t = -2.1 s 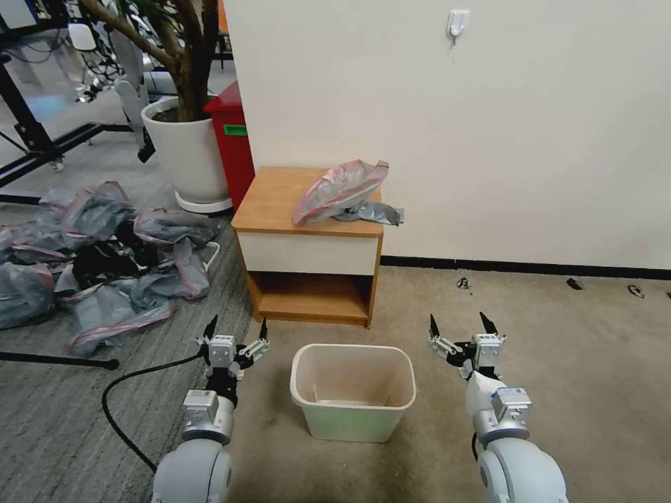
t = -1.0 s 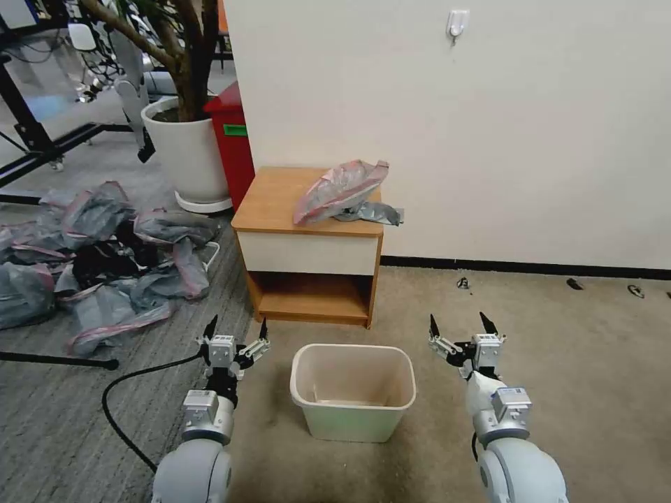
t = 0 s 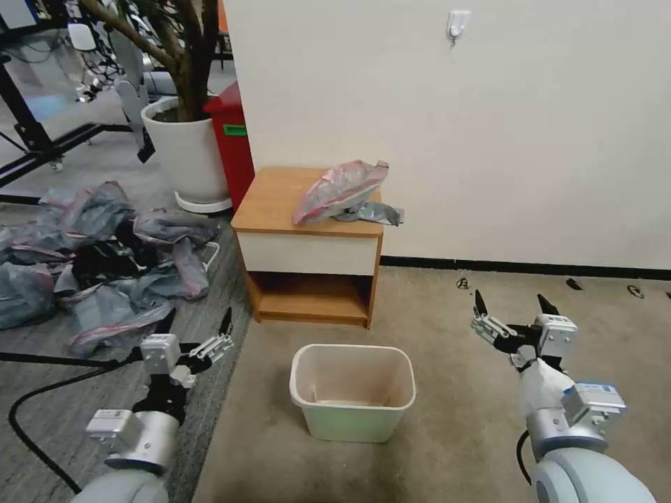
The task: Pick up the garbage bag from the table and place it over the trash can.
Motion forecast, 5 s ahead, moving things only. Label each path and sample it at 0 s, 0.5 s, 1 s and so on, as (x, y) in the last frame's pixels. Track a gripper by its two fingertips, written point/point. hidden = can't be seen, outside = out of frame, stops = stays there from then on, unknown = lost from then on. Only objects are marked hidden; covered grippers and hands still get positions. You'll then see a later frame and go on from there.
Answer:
gray garbage bag with pink rim: (344, 194) (344, 194) (344, 194) (344, 194) (344, 194) (344, 194) (344, 194) (342, 194) (343, 195) (347, 198) (317, 271)
robot's left gripper: (176, 313)/(230, 311) (179, 316)/(231, 315) (178, 316)/(228, 311) (174, 322)/(224, 316) (172, 328)/(220, 319) (167, 330)/(215, 321) (163, 332)/(212, 322) stops
robot's right gripper: (540, 298)/(479, 292) (534, 289)/(474, 286) (494, 280)/(450, 266) (418, 260)/(406, 225) (398, 236)/(389, 202) (393, 238)/(383, 207) (393, 231)/(384, 200) (391, 221)/(386, 202) (390, 211)/(389, 209) (395, 211)/(395, 211) (384, 249)/(384, 249)

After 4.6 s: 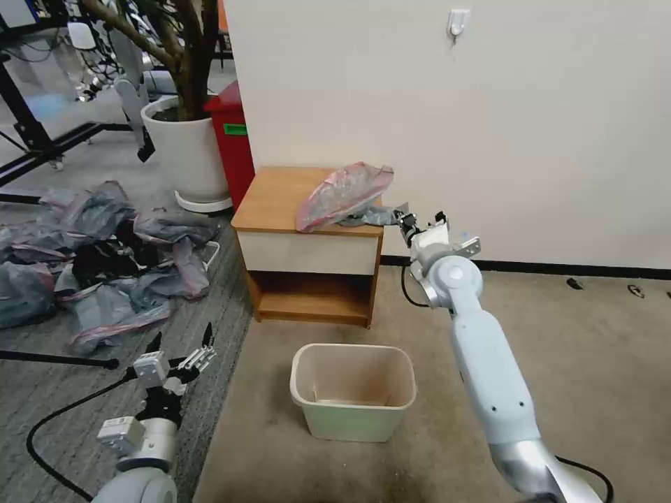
gray garbage bag with pink rim: (348, 198) (310, 290) (286, 355) (289, 373) (298, 374) (306, 374) (314, 374) (322, 374) stops
robot's left gripper: (162, 335)/(210, 325) (161, 334)/(210, 323) (153, 332)/(203, 321) (158, 331)/(207, 320) (165, 331)/(214, 322) (178, 320)/(227, 316) (242, 312)/(282, 323) (277, 354)/(312, 368) (280, 362)/(317, 372) (279, 364)/(312, 372) (287, 367)/(303, 370)
robot's right gripper: (396, 213)/(396, 212) (374, 270)/(374, 270) (335, 343)/(335, 343) (348, 366)/(348, 366) (372, 364)/(351, 361) (410, 349)/(369, 343) (442, 326)/(400, 317) (447, 330)/(404, 319) (451, 334)/(409, 321) (452, 334)/(412, 321) (453, 334)/(414, 321)

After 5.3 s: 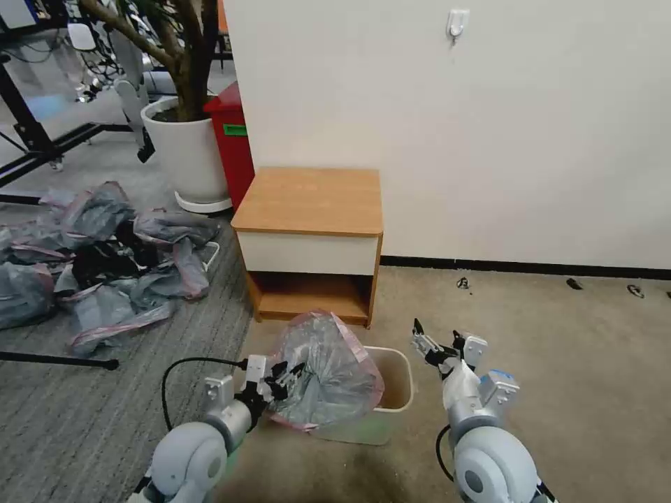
gray garbage bag with pink rim: (325, 371) (327, 372) (331, 372) (332, 371) (330, 367) (324, 365) (316, 359) (313, 356) (314, 357) (316, 360) (317, 364)
pale green trash can: (351, 392) (351, 393) (351, 394) (351, 394) (350, 391) (345, 382) (339, 371) (335, 364) (336, 363) (340, 366) (340, 369)
robot's left gripper: (288, 364)/(303, 366) (288, 363)/(304, 364) (293, 368)/(309, 368) (298, 372)/(310, 371) (302, 375)/(304, 375) (298, 364)/(300, 364) (286, 342)/(287, 342) (291, 341)/(293, 341) (293, 341)/(294, 341) (295, 344)/(296, 344) (296, 347)/(297, 347)
robot's right gripper: (456, 333)/(417, 321) (457, 331)/(420, 319) (458, 331)/(422, 319) (458, 333)/(423, 321) (459, 331)/(425, 318) (449, 303)/(409, 299) (377, 350)/(340, 354) (367, 353)/(332, 356) (378, 348)/(343, 354) (364, 354)/(339, 357) (353, 357)/(348, 358)

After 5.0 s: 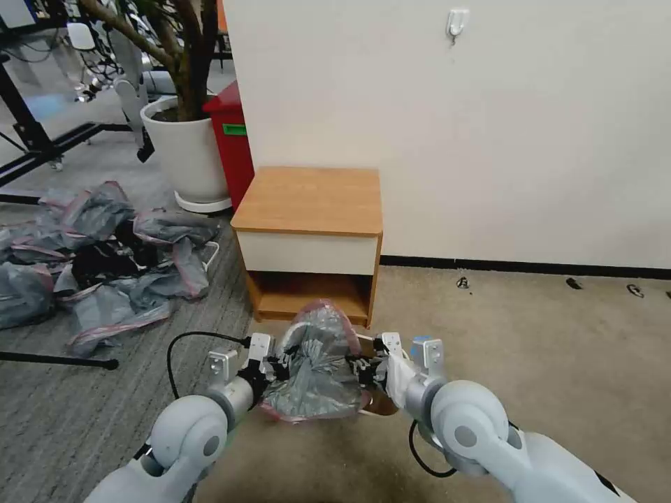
gray garbage bag with pink rim: (317, 364) (322, 367) (337, 361) (350, 363) (350, 360) (344, 349) (339, 341) (339, 338) (335, 330) (331, 322) (331, 317)
pale green trash can: (340, 369) (339, 372) (340, 377) (341, 371) (340, 365) (335, 352) (330, 344) (328, 342) (323, 334) (319, 326) (319, 322)
robot's left gripper: (296, 347)/(297, 347) (294, 350)/(295, 350) (293, 355)/(294, 355) (294, 347)/(295, 347) (294, 342)/(296, 342) (288, 330)/(289, 330) (282, 325)/(283, 325) (279, 327)/(280, 327) (268, 313)/(269, 313) (267, 312)/(268, 312) (275, 314)/(276, 314)
robot's right gripper: (353, 357)/(347, 357) (357, 350)/(357, 350) (377, 318)/(376, 318) (406, 330)/(405, 330) (409, 338)/(409, 338) (410, 346)/(401, 345) (433, 330)/(401, 328) (440, 318)/(399, 313) (436, 340)/(398, 323) (388, 363)/(358, 337) (375, 353)/(350, 323)

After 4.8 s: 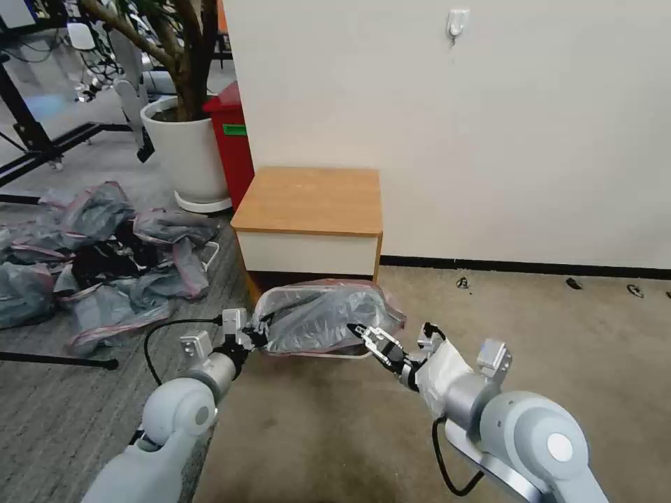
gray garbage bag with pink rim: (328, 317) (335, 317) (339, 320) (341, 321) (341, 320) (343, 317) (341, 315) (339, 313) (336, 314) (332, 315) (328, 314)
pale green trash can: (317, 322) (323, 322) (328, 324) (331, 325) (332, 325) (331, 321) (329, 318) (327, 316) (325, 315) (321, 315) (318, 314)
robot's left gripper: (271, 313)/(272, 313) (278, 314)/(279, 314) (283, 317)/(284, 316) (285, 319)/(286, 319) (286, 318)/(287, 318) (286, 317)/(287, 316) (281, 312)/(282, 312) (279, 311)/(280, 311) (279, 321)/(280, 321) (278, 319)/(279, 319) (271, 315)/(272, 314)
robot's right gripper: (377, 357)/(351, 328) (376, 350)/(351, 321) (371, 345)/(348, 316) (366, 340)/(346, 314) (358, 331)/(352, 323) (361, 330)/(360, 329) (367, 340)/(367, 339) (374, 343)/(374, 343) (379, 346)/(378, 345) (391, 353)/(376, 342) (418, 355)/(381, 338)

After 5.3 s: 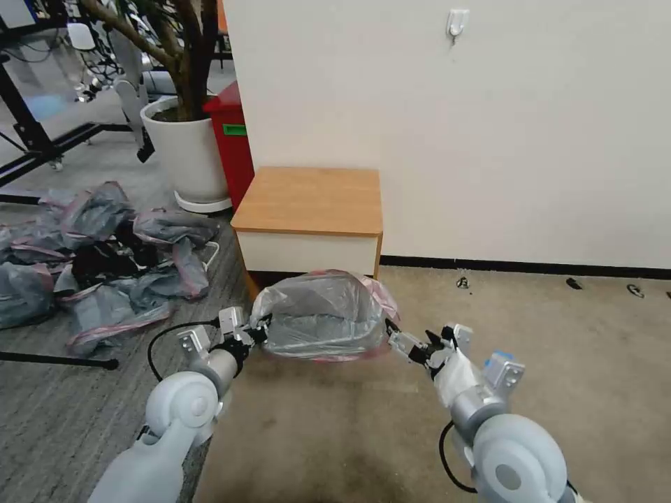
gray garbage bag with pink rim: (325, 315) (326, 316) (330, 321) (333, 324) (335, 328) (338, 333) (338, 339) (338, 342) (338, 343) stops
pale green trash can: (318, 315) (318, 316) (322, 321) (325, 324) (328, 328) (330, 333) (333, 339) (335, 342) (336, 344) stops
robot's left gripper: (270, 316)/(271, 316) (271, 317)/(272, 317) (274, 320)/(275, 319) (277, 322)/(278, 321) (279, 324)/(280, 324) (282, 330)/(283, 330) (285, 331)/(286, 331) (289, 337)/(291, 337) stops
robot's right gripper: (427, 334)/(388, 321) (424, 328)/(384, 319) (425, 323)/(389, 314) (420, 316)/(394, 312) (410, 316)/(406, 316) (410, 323)/(410, 323) (404, 339)/(404, 339) (391, 349)/(391, 349) (392, 345)/(391, 345) (416, 340)/(393, 342) (436, 338)/(396, 344)

